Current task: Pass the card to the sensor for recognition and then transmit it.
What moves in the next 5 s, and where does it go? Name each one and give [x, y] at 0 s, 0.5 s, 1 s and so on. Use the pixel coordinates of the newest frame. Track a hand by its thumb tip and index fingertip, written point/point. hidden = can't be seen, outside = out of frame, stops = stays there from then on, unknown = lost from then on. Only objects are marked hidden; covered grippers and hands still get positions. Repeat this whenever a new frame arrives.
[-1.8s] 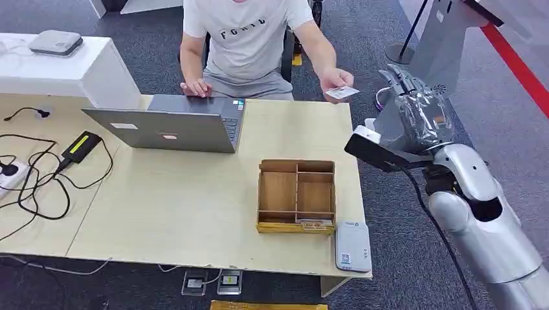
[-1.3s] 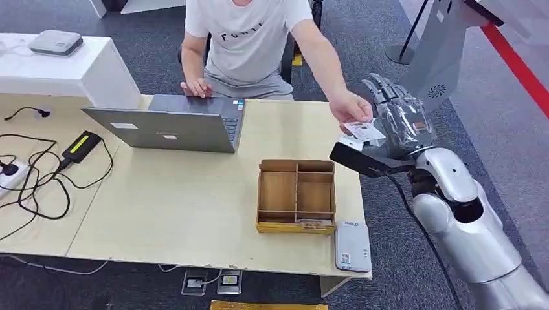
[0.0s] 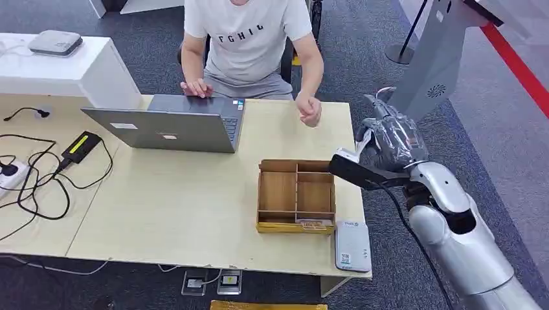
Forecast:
white ID card: [364, 141] [372, 158] [380, 176] [380, 192] [379, 208] [377, 225] [376, 241] [378, 235] [402, 212] [392, 218] [370, 232]
robot hand: [366, 135]/[365, 124] [374, 153]/[372, 142] [381, 171]/[380, 160] [382, 189]/[381, 177] [380, 206]/[381, 194] [378, 223]/[377, 212] [376, 238]/[373, 228] [379, 232]/[377, 222] [404, 210]/[404, 198] [394, 215]/[393, 203] [373, 229]/[369, 218]
human hand on the right: [309, 112]/[302, 119] [297, 115]/[294, 123] [285, 118]/[286, 126] stops

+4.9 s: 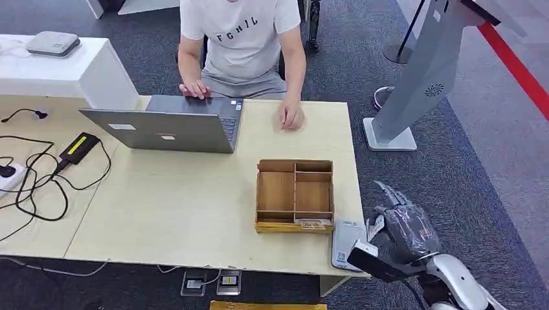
white ID card: [376, 228] [345, 250] [327, 251] [326, 235] [338, 221] [349, 208] [354, 195] [359, 193] [365, 200] [370, 207] [371, 222]
robot hand: [379, 224]/[377, 212] [347, 246]/[341, 240] [329, 248]/[322, 243] [327, 233]/[321, 225] [340, 219]/[334, 211] [351, 205]/[345, 197] [356, 191]/[350, 183] [362, 190]/[356, 181] [368, 196]/[362, 187] [373, 202]/[371, 192] [374, 219]/[372, 209]

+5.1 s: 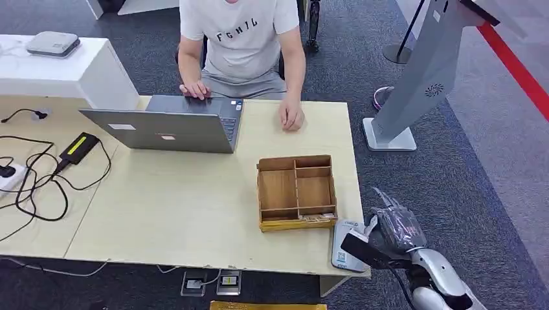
white ID card: [371, 226] [364, 232] [356, 239] [350, 244] [347, 241] [344, 214] [341, 187] hidden hidden hidden [277, 115]
robot hand: [374, 223]/[372, 212] [367, 229]/[361, 221] [359, 237]/[353, 230] [353, 242]/[347, 235] [349, 238]/[342, 232] [346, 210]/[339, 203] [342, 182]/[335, 174] [324, 166]/[316, 150] [302, 152]/[293, 126] [281, 139]/[270, 102] [268, 142]/[273, 96]
human hand on the right: [283, 121]/[286, 129] [283, 121]/[286, 129] [283, 121]/[286, 129] [283, 121]/[286, 129] [283, 121]/[286, 129] [283, 121]/[285, 129] [282, 121]/[285, 129] [282, 112]/[284, 121] [281, 102]/[282, 110] [280, 91]/[281, 100] [276, 104]/[278, 113]

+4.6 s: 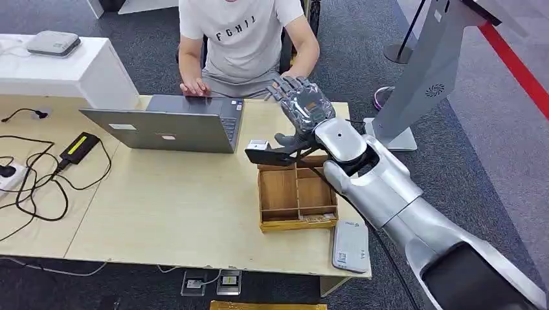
robot hand: [276, 136]/[265, 98] [266, 143]/[275, 95] [345, 169]/[363, 119] [397, 191]/[422, 135] [407, 202]/[434, 136] [409, 203]/[437, 135] [407, 204]/[438, 134] [384, 216]/[413, 142] [353, 230]/[367, 161] [343, 230]/[354, 170] [335, 239]/[340, 182]
human hand on the left: [208, 88]/[202, 95] [208, 88]/[202, 95] [213, 34]/[214, 38] [215, 1]/[220, 3] [214, 0]/[220, 1] [219, 4]/[225, 7] [237, 18]/[241, 24] [255, 37]/[260, 44] [248, 49]/[252, 56] [241, 60]/[243, 68] [240, 69]/[241, 78]
human hand on the right: [280, 89]/[280, 98] [275, 108]/[278, 117] [272, 110]/[274, 119] [269, 111]/[271, 120] [269, 111]/[271, 120] [269, 111]/[271, 120] [269, 109]/[270, 120] [270, 104]/[272, 119] [270, 104]/[273, 119] [268, 106]/[273, 120] [266, 109]/[273, 121]

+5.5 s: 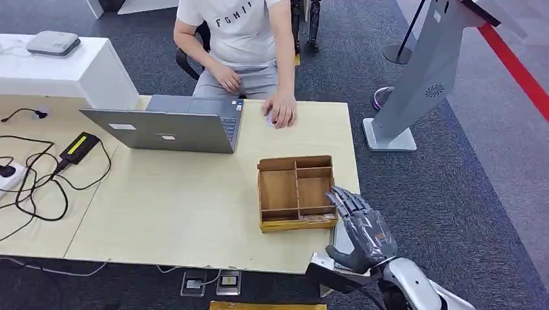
tan printed card: [317, 218] [317, 218] [317, 218] [317, 218] [317, 218] [317, 218] [317, 218] [317, 218] [318, 219] [319, 219] [322, 190]
robot hand: [327, 248]/[326, 194] [321, 246]/[318, 193] [314, 244]/[311, 192] [310, 243]/[304, 192] [311, 244]/[304, 194] [313, 243]/[306, 194] [315, 243]/[308, 194] [318, 233]/[315, 203] [321, 224]/[318, 212] [322, 221]/[317, 213] [329, 187]/[323, 180]
human hand on the left: [239, 79]/[238, 88] [239, 79]/[238, 88] [239, 79]/[238, 88] [239, 79]/[238, 88] [239, 81]/[238, 89] [225, 89]/[221, 98] [219, 92]/[214, 101] stops

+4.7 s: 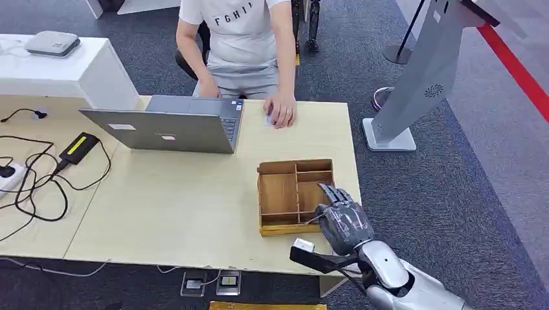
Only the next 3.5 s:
tan printed card: [318, 218] [325, 170] [310, 153] [291, 135] [285, 125] [280, 120] hidden [273, 117]
robot hand: [323, 219]/[317, 212] [333, 165]/[327, 159] [316, 146]/[309, 142] [296, 128]/[288, 123] [286, 121]/[280, 112] [274, 129]/[270, 104] [266, 145]/[268, 94] [270, 142]/[282, 95]
human hand on the right: [266, 113]/[274, 123] [265, 112]/[274, 122] [270, 103]/[278, 113] [277, 98]/[284, 106] [281, 110]/[288, 117] [283, 102]/[290, 111] [280, 96]/[284, 105] [271, 108]/[277, 115]

